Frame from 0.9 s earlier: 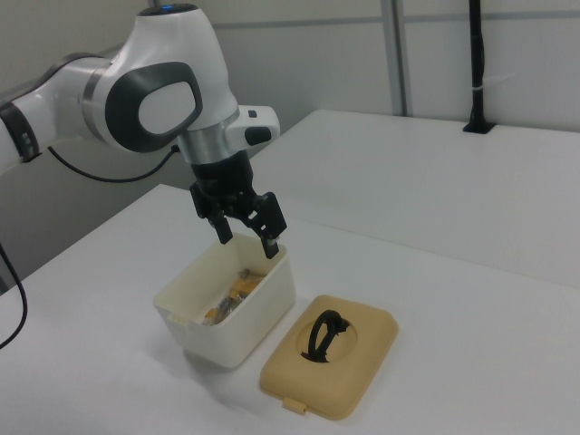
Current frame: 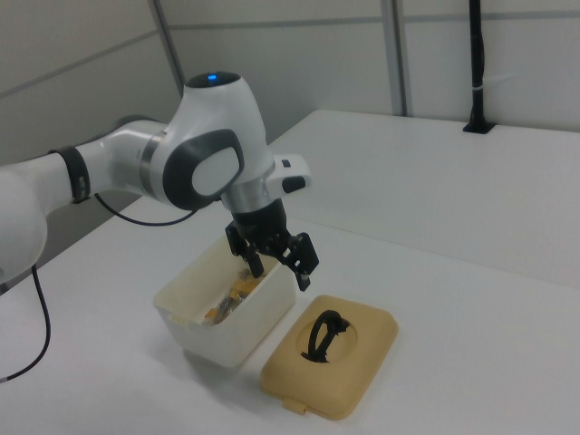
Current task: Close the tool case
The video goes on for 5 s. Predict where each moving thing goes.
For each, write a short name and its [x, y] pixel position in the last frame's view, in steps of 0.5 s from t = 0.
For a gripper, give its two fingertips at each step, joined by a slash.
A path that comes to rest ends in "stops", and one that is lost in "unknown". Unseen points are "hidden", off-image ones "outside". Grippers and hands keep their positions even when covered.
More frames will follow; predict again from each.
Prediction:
tan case lid with black handle: [329, 355] [329, 355] [329, 355] [330, 354] [335, 348] [339, 341] [320, 317] [286, 287] [251, 276] [223, 268] [222, 275]
gripper: [304, 286]/[262, 275] [327, 311]/[286, 298] [338, 329]/[298, 316] [336, 332]/[311, 325] [327, 333]/[322, 331] [335, 323]/[330, 322] [326, 291]/[321, 290] [281, 260]/[276, 258] [230, 244]/[227, 242] [216, 244]/[213, 242] [216, 253]/[212, 252]

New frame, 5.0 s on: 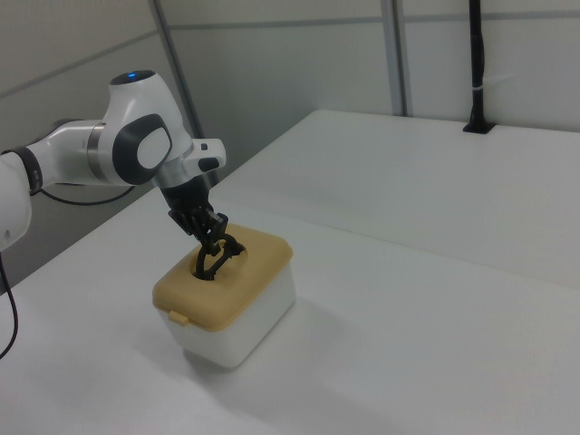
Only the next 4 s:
gripper: [216, 253]/[212, 252] [219, 253]/[210, 250] [228, 244]/[201, 235] [235, 237]/[203, 223] [271, 253]/[236, 238] [283, 263]/[246, 245] [296, 268]/[259, 248] [293, 265]/[255, 246] [292, 264]/[253, 245]

